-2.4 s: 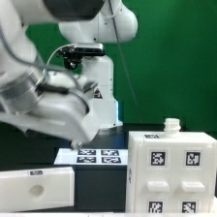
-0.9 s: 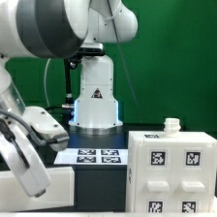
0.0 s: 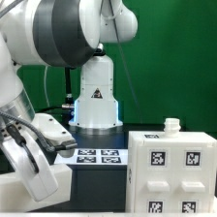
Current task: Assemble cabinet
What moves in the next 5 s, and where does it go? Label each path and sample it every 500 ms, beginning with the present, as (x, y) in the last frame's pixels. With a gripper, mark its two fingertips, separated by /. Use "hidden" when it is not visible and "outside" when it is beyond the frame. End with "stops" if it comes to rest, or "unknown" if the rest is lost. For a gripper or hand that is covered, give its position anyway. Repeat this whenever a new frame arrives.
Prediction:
white cabinet top block with hole: (34, 189) (53, 179) (64, 172) (66, 169) (77, 172) (80, 173) stops
gripper: (29, 176)/(36, 186) (65, 156)/(75, 163) (63, 154)/(74, 160) (63, 157)/(73, 162) (75, 160)/(86, 165) (72, 160)/(90, 168) (56, 154)/(84, 166) (50, 156)/(78, 167) (49, 150)/(82, 157) (47, 157)/(85, 161) (47, 156)/(83, 160)

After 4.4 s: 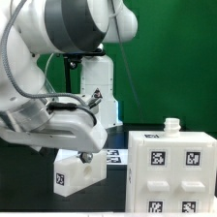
white cabinet top block with hole: (80, 173) (80, 173) (80, 173) (80, 173) (80, 173) (76, 165) (71, 151) (71, 146) (71, 146) (74, 144) (68, 127)
gripper: (48, 155)/(84, 160) (48, 156)/(85, 160) (40, 156)/(76, 161) (46, 164)/(79, 175) (54, 168)/(85, 179) (63, 171)/(75, 175) (58, 146)/(69, 150) (57, 149)/(68, 153) (57, 149)/(68, 153) (58, 148)/(68, 155) (51, 132)/(61, 141)

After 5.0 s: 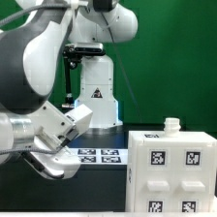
white cabinet top block with hole: (68, 127) (70, 124) (72, 121) (74, 117) (75, 113) (77, 109) (74, 100) (72, 109) (73, 125) (75, 131) (77, 138)
gripper: (51, 132)/(61, 141) (54, 127)/(63, 137) (56, 121)/(65, 131) (61, 123)/(71, 133) (62, 115)/(73, 124) (64, 120)/(74, 129) (58, 106)/(67, 116) (55, 110)/(62, 120) (54, 120)/(58, 131) (57, 123)/(58, 137) (59, 134)/(59, 149)

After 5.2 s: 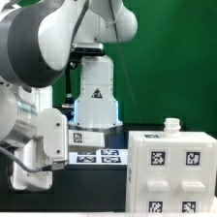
white cabinet top block with hole: (77, 140) (81, 145) (85, 158) (88, 163) (91, 162) (93, 161) (96, 168) (96, 164) stops
gripper: (59, 134)/(59, 149) (65, 138)/(63, 153) (66, 132)/(62, 160) (67, 126)/(62, 166) (66, 122)/(61, 162) (68, 119)/(64, 159) (68, 100)/(72, 138) (65, 101)/(67, 141) (69, 97)/(68, 136) (82, 109)/(83, 143) (89, 121)/(91, 148)

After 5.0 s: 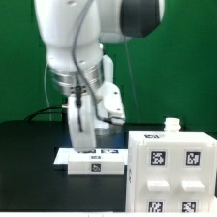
white cabinet top block with hole: (96, 164) (96, 164) (96, 164) (96, 164) (97, 163) (101, 154) (105, 145) (110, 136) (116, 125) (129, 110) (141, 94)
gripper: (89, 121)/(91, 148) (98, 131)/(102, 151) (95, 144)/(95, 156) (94, 150)/(95, 164) (94, 158)/(95, 174) (96, 156)/(97, 169) (102, 142)/(105, 153) (110, 121)/(118, 134) (111, 116)/(120, 128) (126, 88)/(139, 100) (136, 81)/(152, 93)

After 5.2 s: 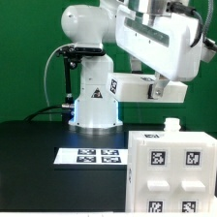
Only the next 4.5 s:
white cabinet top block with hole: (146, 88) (150, 85) (157, 81) (168, 81) (168, 84) (173, 91) (176, 99) (168, 103) (173, 108) (173, 117)
gripper: (138, 82)/(154, 94) (140, 82)/(157, 95) (144, 77)/(160, 95) (157, 76)/(178, 89) (155, 83)/(180, 85) (161, 92)/(184, 91) (165, 103)/(187, 101) (157, 104)/(177, 102) (162, 109)/(181, 108) (162, 119)/(180, 120)

